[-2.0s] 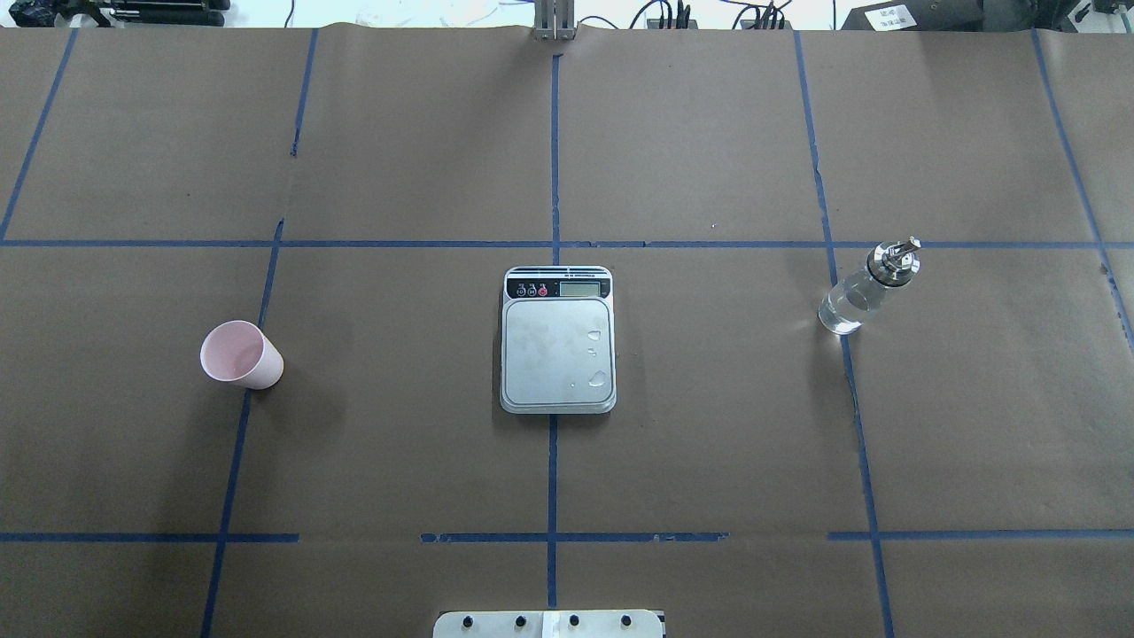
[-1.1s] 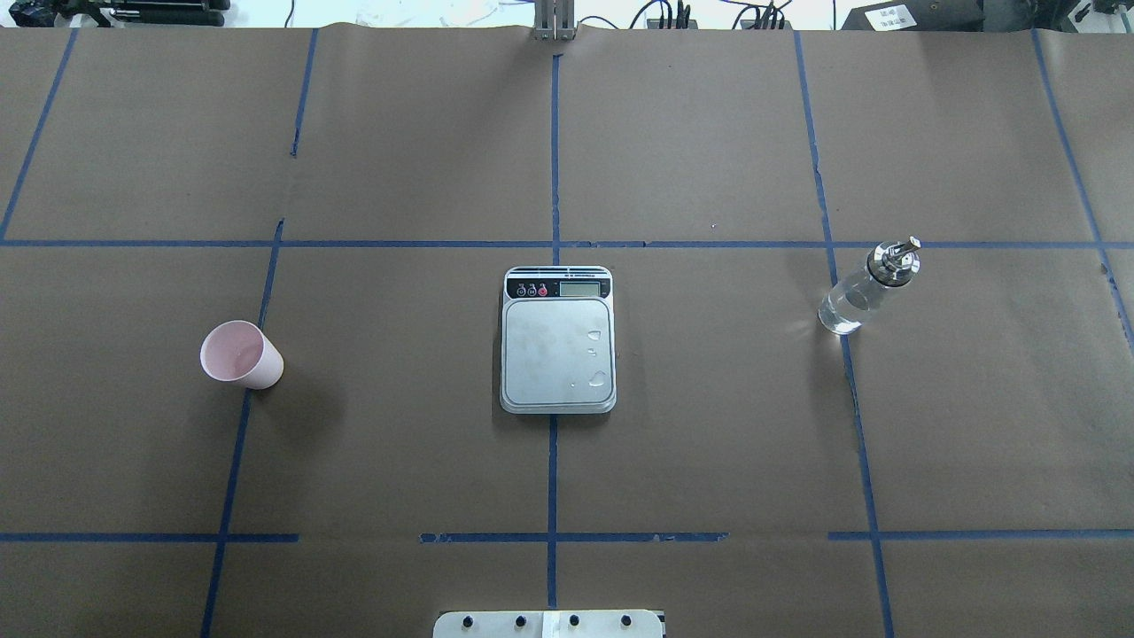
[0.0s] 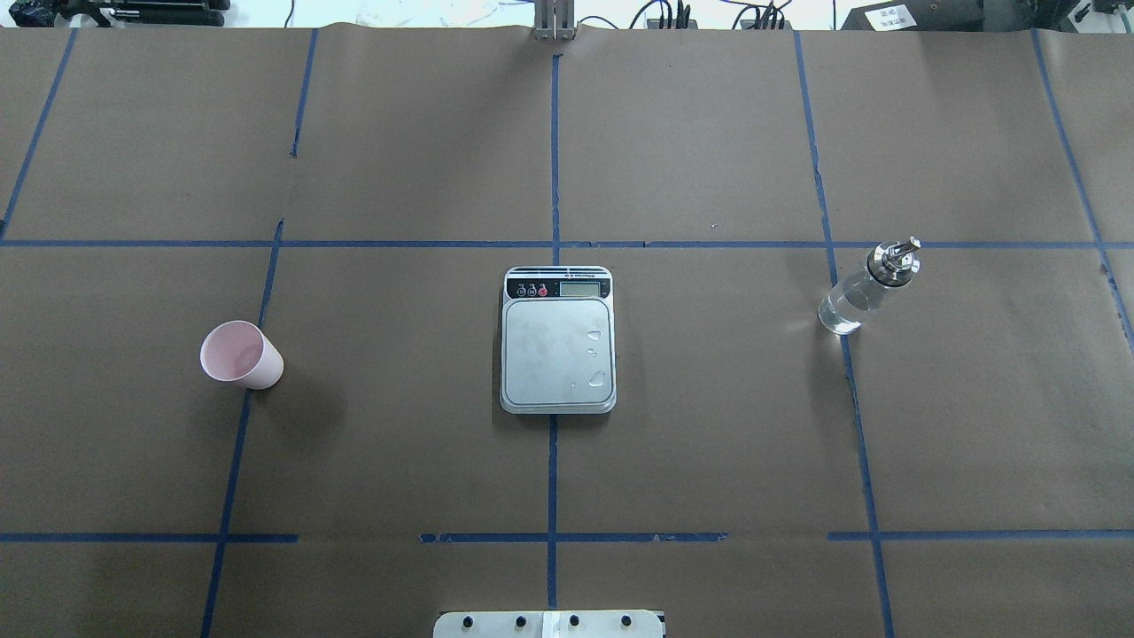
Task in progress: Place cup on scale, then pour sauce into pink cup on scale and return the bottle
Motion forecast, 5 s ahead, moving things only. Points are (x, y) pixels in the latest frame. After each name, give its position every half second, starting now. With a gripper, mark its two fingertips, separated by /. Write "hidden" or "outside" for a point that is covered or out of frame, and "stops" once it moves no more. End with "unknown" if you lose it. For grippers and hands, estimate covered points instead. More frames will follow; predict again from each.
pink cup: (241, 354) (241, 354) (241, 354) (241, 354) (241, 354) (248, 354) (268, 349) (422, 297) (526, 310) (560, 330) (561, 332)
robot's left gripper: (16, 260)/(83, 253) (116, 318)/(182, 298) (161, 357)/(227, 338) (171, 359)/(237, 342) (191, 359)/(253, 344) (218, 359)/(233, 355) (238, 358)/(241, 357) (381, 309)/(383, 308) (501, 326)/(503, 324) (536, 344)/(538, 342) (535, 345)/(538, 344)
robot's right gripper: outside outside outside outside outside outside outside outside outside outside (1088, 241)/outside

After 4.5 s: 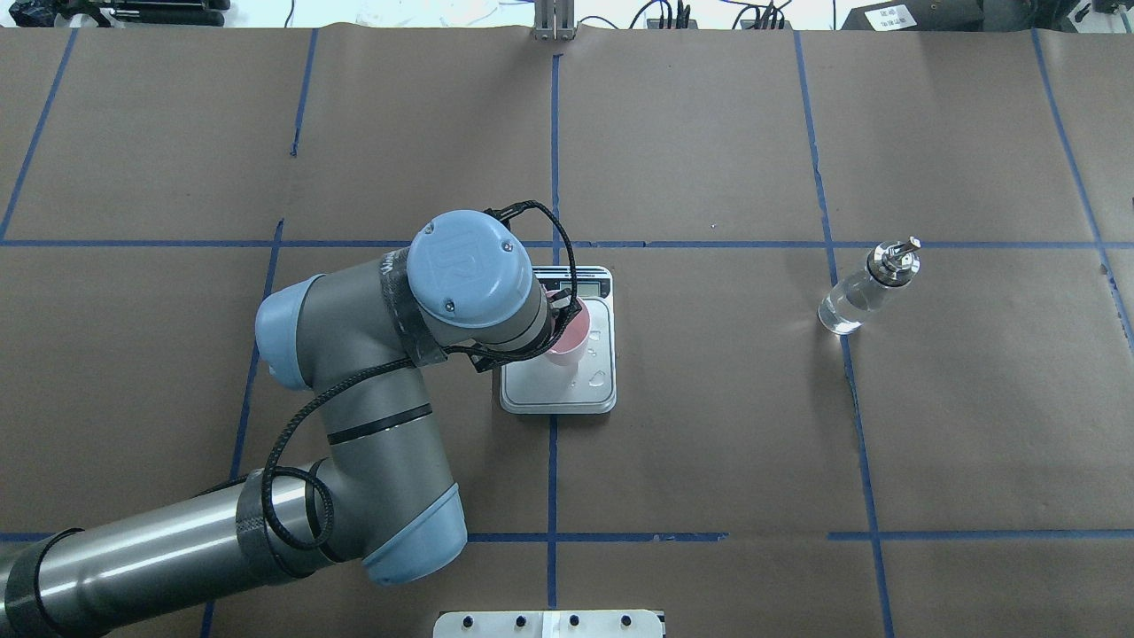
robot's left gripper: (536, 344)/(538, 342) (535, 345)/(538, 344) (519, 351)/(547, 335) (498, 327)/(564, 293) (444, 270)/(520, 236) (361, 270)/(441, 244) (285, 282)/(367, 268) (153, 274)/(239, 281) (89, 248)/(177, 266) stops
robot's right gripper: outside (1088, 241)/outside (1039, 280)/(1121, 303) (965, 329)/(1052, 351) (907, 374)/(992, 384) (890, 368)/(962, 370) (889, 351)/(962, 349) (870, 342)/(942, 339) (854, 346)/(921, 337) (854, 332)/(922, 320) (838, 313)/(904, 302)

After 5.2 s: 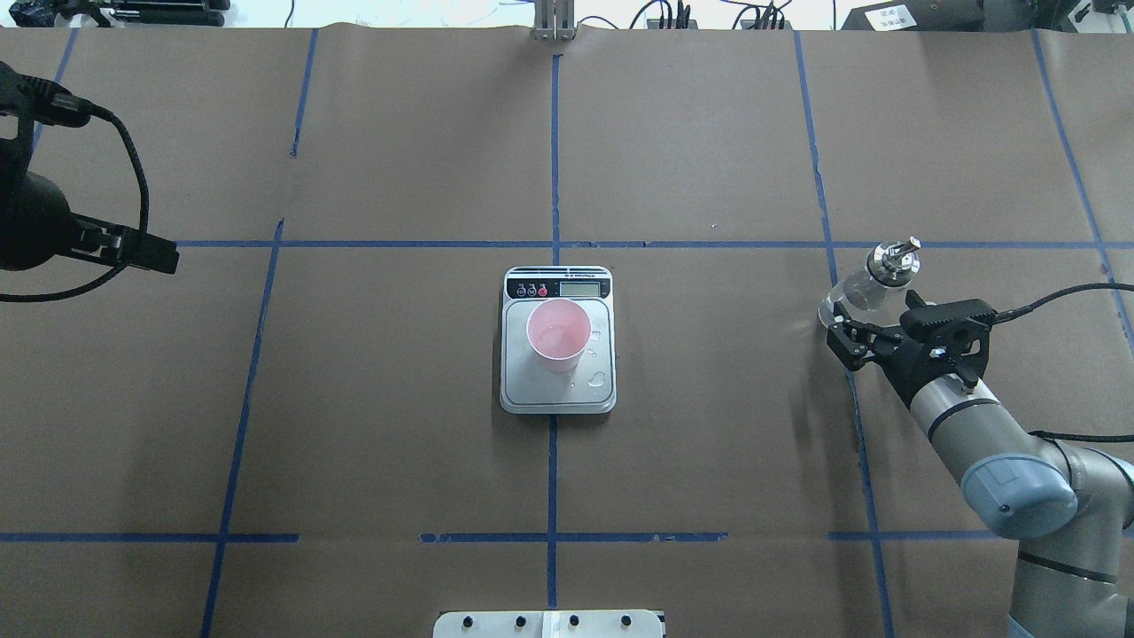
clear glass bottle with metal spout: (866, 291) (862, 278) (857, 265) (853, 242) (840, 199) (813, 185) (777, 205) (741, 225) (715, 246) (707, 271) (700, 268)
robot's left gripper: (83, 244)/(171, 262) (84, 244)/(172, 262) (88, 245)/(176, 262) (89, 244)/(178, 260) (86, 246)/(175, 262) (63, 236)/(152, 258) outside outside outside outside outside
robot's right gripper: (838, 306)/(904, 295) (832, 287)/(898, 277) (821, 267)/(874, 260) (814, 222)/(863, 213) (808, 194)/(863, 179) (782, 178)/(841, 159) (745, 189)/(800, 158) (709, 214)/(755, 179) (691, 249)/(725, 215) (688, 260)/(708, 228) (680, 256)/(690, 225)

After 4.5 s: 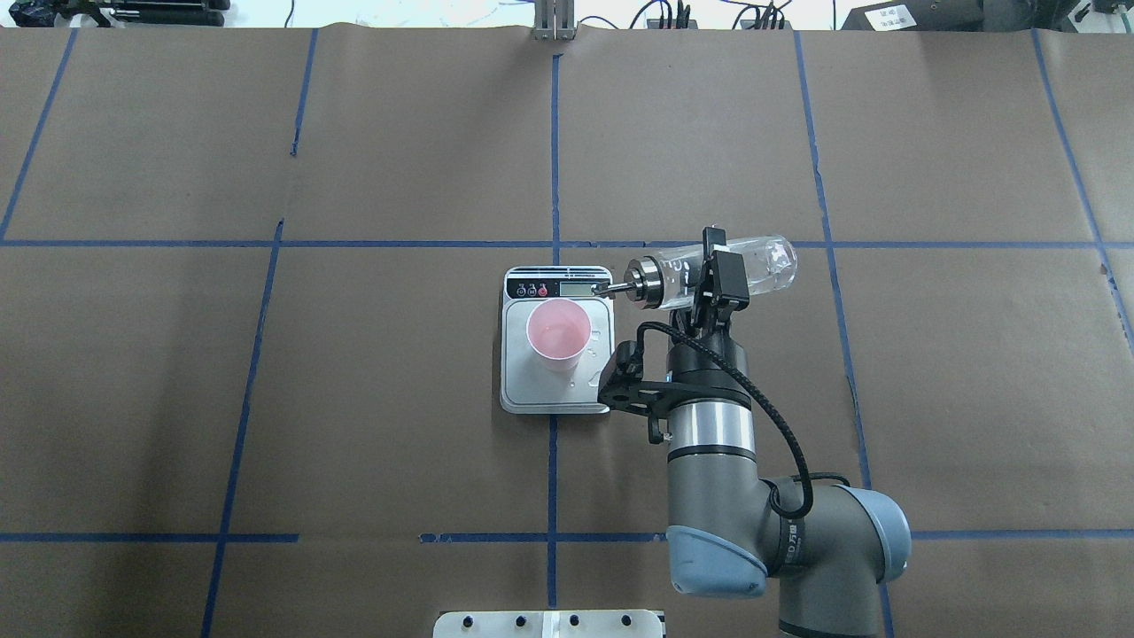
clear glass bottle with metal spout: (707, 271) (700, 268) (696, 266) (696, 265) (695, 266) (693, 270) (691, 274) (688, 279) (686, 285) (682, 283) (677, 280)
robot's right gripper: (688, 260)/(708, 228) (680, 256)/(690, 225) (686, 254)/(688, 224) (688, 255)/(686, 225) (689, 254)/(686, 225) (686, 257)/(685, 227) (682, 262)/(683, 233) (677, 268)/(682, 240) (675, 274)/(685, 245) (656, 273)/(680, 242) (655, 267)/(702, 240)

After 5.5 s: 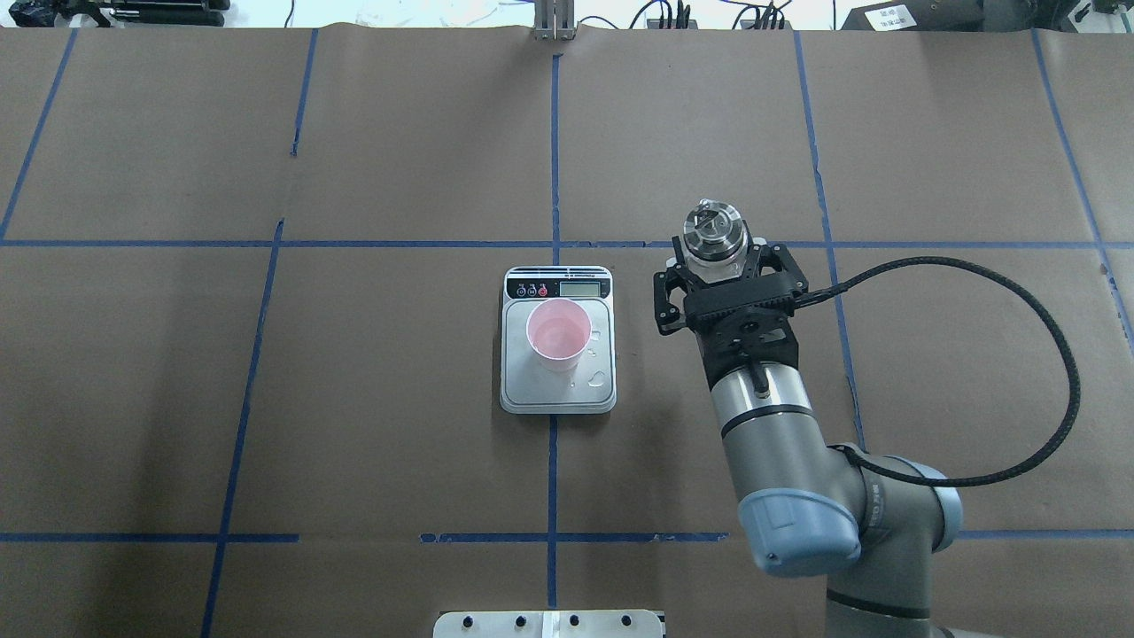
clear glass bottle with metal spout: (716, 257) (807, 249) (839, 254) (861, 264) (870, 269) (874, 271) (872, 276) (868, 281) (864, 286) stops
robot's right gripper: (676, 241)/(734, 226) (766, 229)/(820, 226) (806, 233)/(856, 236) (829, 246)/(876, 250) (850, 246)/(897, 250) (848, 248)/(895, 251) (841, 257)/(888, 258) (838, 260)/(885, 261) (832, 263)/(893, 265) (825, 272)/(894, 272) (852, 316)/(923, 311)

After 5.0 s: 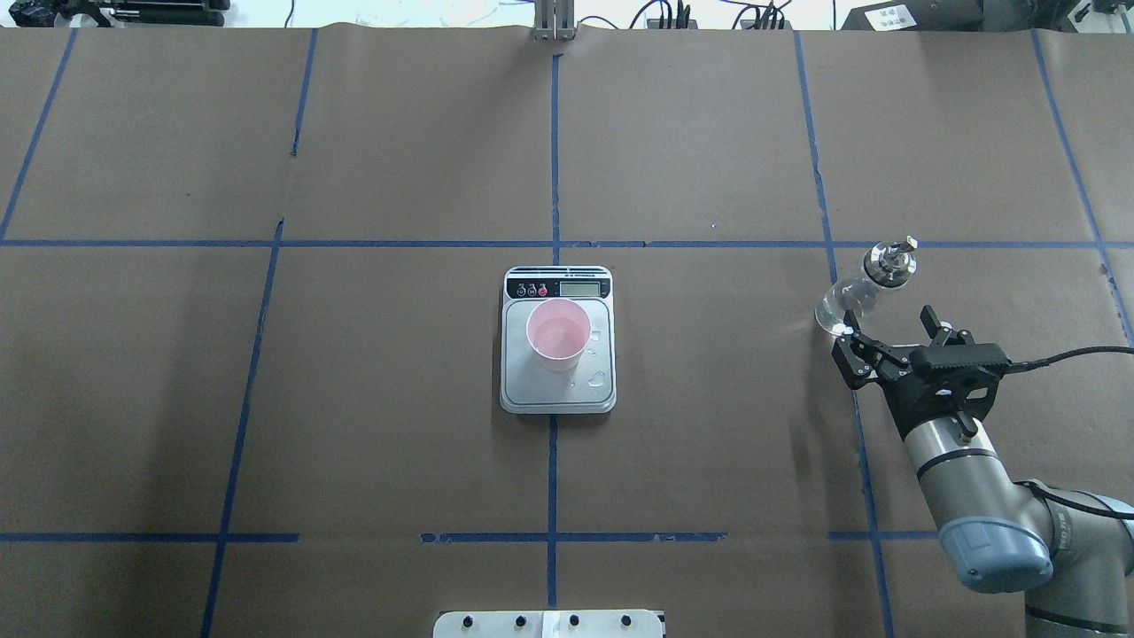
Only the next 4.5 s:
robot's right gripper: (854, 319)/(926, 314) (874, 337)/(950, 329) (893, 331)/(977, 320) (940, 300)/(1026, 285) (1044, 277)/(1125, 256) outside outside outside outside outside

